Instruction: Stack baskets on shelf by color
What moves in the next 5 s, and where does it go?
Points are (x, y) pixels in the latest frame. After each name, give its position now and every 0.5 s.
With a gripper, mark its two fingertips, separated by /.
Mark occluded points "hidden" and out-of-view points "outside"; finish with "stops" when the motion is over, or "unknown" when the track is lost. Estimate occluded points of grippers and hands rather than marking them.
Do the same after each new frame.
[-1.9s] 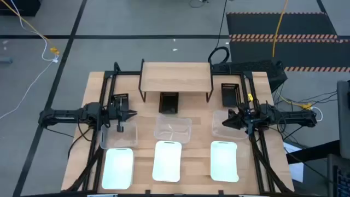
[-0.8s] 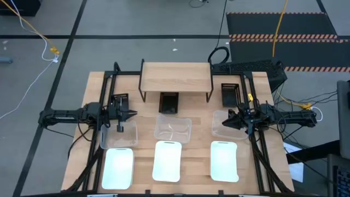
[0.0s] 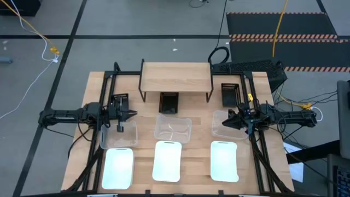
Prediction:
black slotted basket: (120, 106) (120, 106) (120, 106) (120, 106) (120, 106) (120, 106) (120, 106) (122, 103) (133, 91) (143, 79) (152, 70)
robot's left gripper: (138, 113)/(138, 114) (138, 113)/(138, 114) (138, 112)/(138, 113) (136, 108)/(136, 109) (132, 100)/(132, 101) (134, 106)/(135, 108) (124, 112)/(129, 117) (122, 113)/(127, 118) (127, 114)/(127, 114) (129, 82)/(129, 83) (156, 85)/(156, 86)
robot's right gripper: (223, 125)/(222, 125) (223, 125)/(222, 125) (222, 124)/(221, 124) (222, 115)/(221, 114) (223, 107)/(223, 106) (220, 101)/(221, 100) (218, 102)/(220, 98) (219, 99)/(221, 94) (220, 97)/(223, 92) stops

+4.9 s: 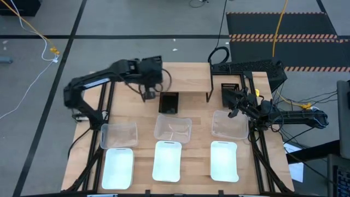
black slotted basket: (169, 102) (169, 102) (169, 102) (169, 102) (169, 102) (169, 102) (169, 102) (169, 102) (167, 105) (163, 109) (160, 103)
robot's left gripper: (156, 82)/(156, 82) (156, 85)/(157, 86) (155, 81)/(156, 87) (174, 96)/(174, 103) (173, 107)/(174, 113) (171, 108)/(171, 113) (171, 112)/(171, 112) (172, 111)/(172, 114) (171, 113)/(171, 113) (169, 116)/(169, 116) (160, 114)/(160, 114)

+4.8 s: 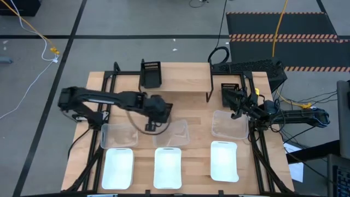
black slotted basket: (161, 112) (158, 90) (155, 68) (150, 68) (151, 73) stops
robot's left gripper: (161, 116)/(161, 117) (153, 112)/(153, 112) (153, 76)/(153, 76) (152, 76)/(152, 77) (152, 78)/(152, 81) (151, 79)/(153, 85) (152, 79)/(153, 86) (190, 96)/(189, 103) (210, 108)/(209, 115) (233, 104)/(232, 110) (228, 105)/(228, 111)
robot's right gripper: (223, 96)/(225, 92) (220, 98)/(222, 94) (219, 99)/(221, 95) (219, 98)/(221, 93) (219, 97)/(222, 93) (219, 98)/(221, 93) (219, 98)/(221, 94) (214, 105)/(214, 100) (213, 108)/(214, 102) (218, 109)/(219, 104) (217, 111)/(217, 105)

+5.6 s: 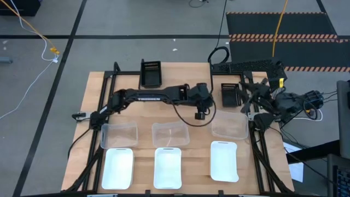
black slotted basket: (231, 95) (231, 95) (231, 95) (231, 95) (232, 95) (235, 90) (236, 77) (224, 68) (202, 67) (196, 71) (193, 73)
robot's left gripper: (210, 99)/(210, 105) (186, 93)/(186, 100) (179, 86)/(180, 93) (176, 87)/(178, 94) (175, 90)/(176, 97) (176, 89)/(177, 96) (183, 92)/(183, 99) (190, 90)/(190, 97) (194, 95)/(193, 100) (193, 89)/(192, 92) (189, 79)/(188, 83)
robot's right gripper: (235, 87)/(239, 82) (229, 111)/(232, 107) (230, 99)/(235, 97) (239, 89)/(244, 88) (239, 95)/(243, 94) (242, 91)/(242, 91) (245, 75)/(245, 75) (228, 66)/(228, 66) (207, 64)/(207, 64) (201, 69)/(201, 69) (199, 73)/(200, 73)

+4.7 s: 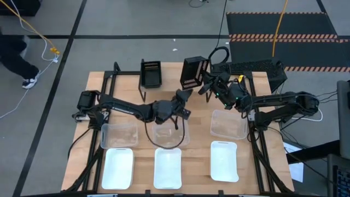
black slotted basket: (194, 73) (193, 73) (177, 70) (152, 66) (150, 69) (153, 73) (153, 75) (152, 75) stops
robot's left gripper: (193, 88)/(191, 91) (189, 82)/(188, 83) (179, 79)/(179, 79) (155, 76)/(155, 76) (156, 82)/(156, 82) (153, 83)/(154, 84) (151, 79)/(152, 86) (151, 80)/(152, 90) (144, 76)/(146, 85) (136, 87)/(141, 95) (132, 123)/(139, 127)

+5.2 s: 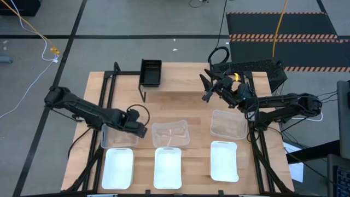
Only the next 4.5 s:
clear plastic basket: (120, 135) (123, 126) (136, 132) (132, 130) (149, 124) (157, 103) (166, 83) (173, 67) (174, 68) (174, 69)
robot's left gripper: (134, 126)/(140, 129) (141, 126)/(141, 126) (147, 131)/(147, 131) (139, 138)/(139, 138) (142, 142)/(142, 143) (171, 89)/(171, 90) (180, 83)/(180, 84) (176, 85)/(176, 86) (177, 83)/(177, 84) (175, 78)/(176, 82)
robot's right gripper: (200, 73)/(204, 69) (197, 77)/(201, 72) (193, 95)/(194, 90) (197, 100)/(198, 94) (197, 102)/(198, 96) (196, 103)/(197, 97) stops

